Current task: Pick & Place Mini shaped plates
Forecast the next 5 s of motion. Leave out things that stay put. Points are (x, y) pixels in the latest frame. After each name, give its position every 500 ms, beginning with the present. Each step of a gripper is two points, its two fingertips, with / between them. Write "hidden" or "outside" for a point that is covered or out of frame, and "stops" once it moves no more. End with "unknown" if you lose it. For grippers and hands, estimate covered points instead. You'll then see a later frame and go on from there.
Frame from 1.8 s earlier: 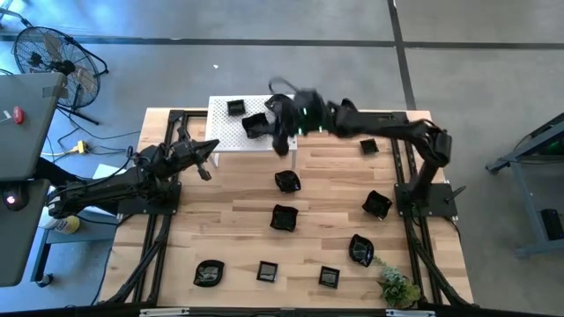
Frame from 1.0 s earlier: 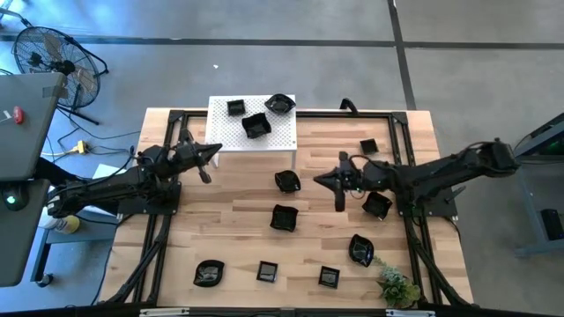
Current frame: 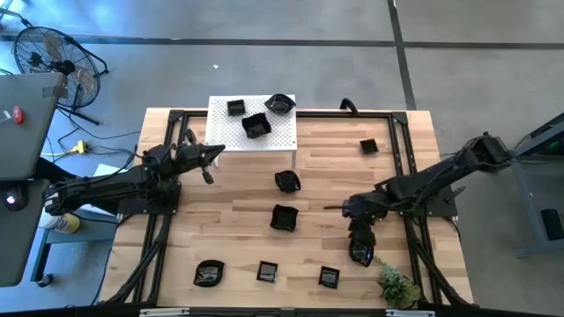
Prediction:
black oval mini plate: (361, 250) (361, 254) (361, 256) (354, 253) (349, 251) (348, 250) (347, 250) (338, 239) (314, 186) (295, 119) (283, 101)
robot's right gripper: (349, 237)/(349, 231) (353, 246)/(350, 241) (357, 246)/(355, 242) (352, 236)/(352, 236) (348, 215)/(348, 214) (347, 238)/(345, 232) (347, 241)/(347, 238) (342, 235)/(342, 235) (321, 190)/(321, 190) (306, 113)/(306, 113) (293, 95)/(293, 95)

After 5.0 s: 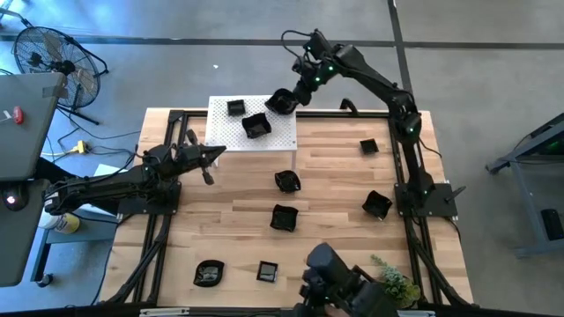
robot's left gripper: (226, 147)/(226, 147) (226, 147)/(226, 148) (226, 148)/(226, 148) (227, 151)/(227, 151) (238, 160)/(238, 160) (255, 191)/(255, 191) (254, 215)/(254, 216) (263, 242)/(263, 249) (266, 259)/(266, 266) (266, 261)/(266, 268) (265, 269)/(265, 269)
robot's right gripper: (293, 95)/(293, 95) (292, 94)/(292, 93) (292, 92)/(292, 91) (283, 128)/(283, 128) (321, 141)/(321, 141) (334, 145)/(334, 145) stops

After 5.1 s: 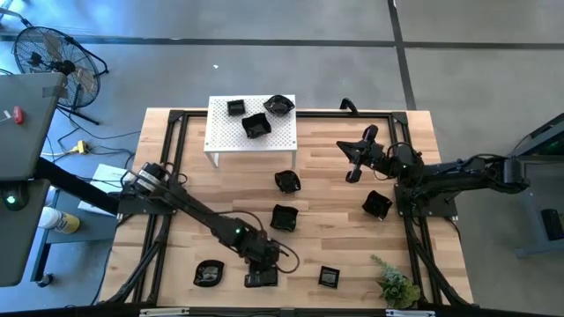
black square mini plate: (268, 276) (261, 214) (253, 152) (245, 124) (235, 106) stops
robot's left gripper: (266, 268)/(266, 269) (272, 234)/(272, 234) (254, 151)/(254, 151) (225, 103)/(225, 103) (225, 104)/(225, 104) (228, 109)/(228, 109) (231, 109)/(231, 109) (231, 108)/(232, 107) (228, 108)/(234, 106) (231, 117)/(232, 117) (231, 133)/(231, 133)

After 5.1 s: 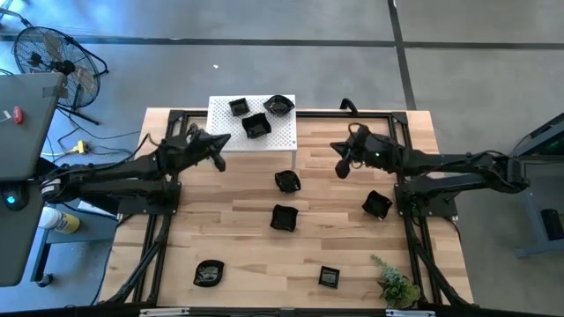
black oval mini plate: (287, 181) (287, 181) (287, 181) (284, 182) (284, 184) (294, 183) (307, 189) (305, 195) stops
robot's right gripper: (330, 145)/(330, 144) (324, 169)/(327, 166) (307, 181)/(310, 178) (294, 182)/(296, 181) (293, 181)/(293, 181) (298, 144)/(299, 144) (306, 117)/(307, 117) (319, 175)/(320, 174) (317, 189)/(320, 187) (314, 194)/(316, 193) (313, 192)/(313, 192)

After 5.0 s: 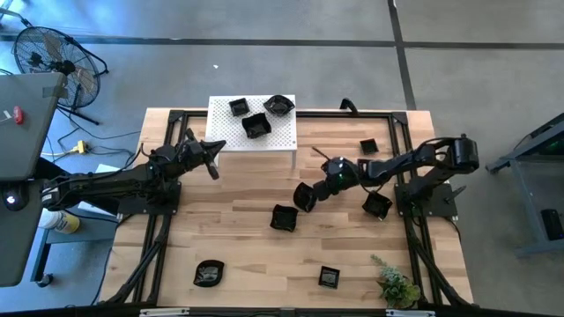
black oval mini plate: (305, 197) (318, 189) (320, 188) (318, 188) (318, 188) (318, 188) (317, 188) (306, 157) (292, 124) (279, 102) (279, 103)
robot's right gripper: (313, 192)/(313, 192) (327, 172)/(327, 172) (319, 179)/(319, 177) (325, 181)/(328, 176) (329, 182)/(332, 180) (326, 187)/(328, 185) (325, 185)/(325, 185) (317, 163)/(318, 163) (295, 100)/(295, 100) (288, 97)/(289, 97) (290, 96)/(292, 95)

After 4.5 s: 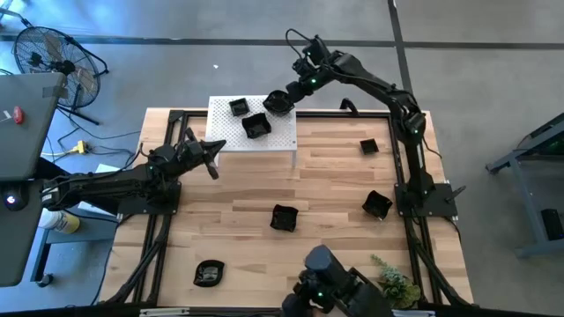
black square mini plate: (369, 146) (369, 146) (369, 146) (369, 146) (369, 146) (368, 146) (365, 147) (360, 148) (347, 152) (307, 169) (271, 177)
robot's right gripper: (288, 97)/(289, 97) (290, 96)/(292, 95) (291, 103)/(291, 103) (324, 127)/(324, 127) (363, 140)/(367, 139) (375, 143)/(380, 142) (374, 149)/(378, 148) (370, 149)/(371, 149) (356, 151)/(356, 150) (315, 168)/(316, 167) (276, 177)/(276, 177)

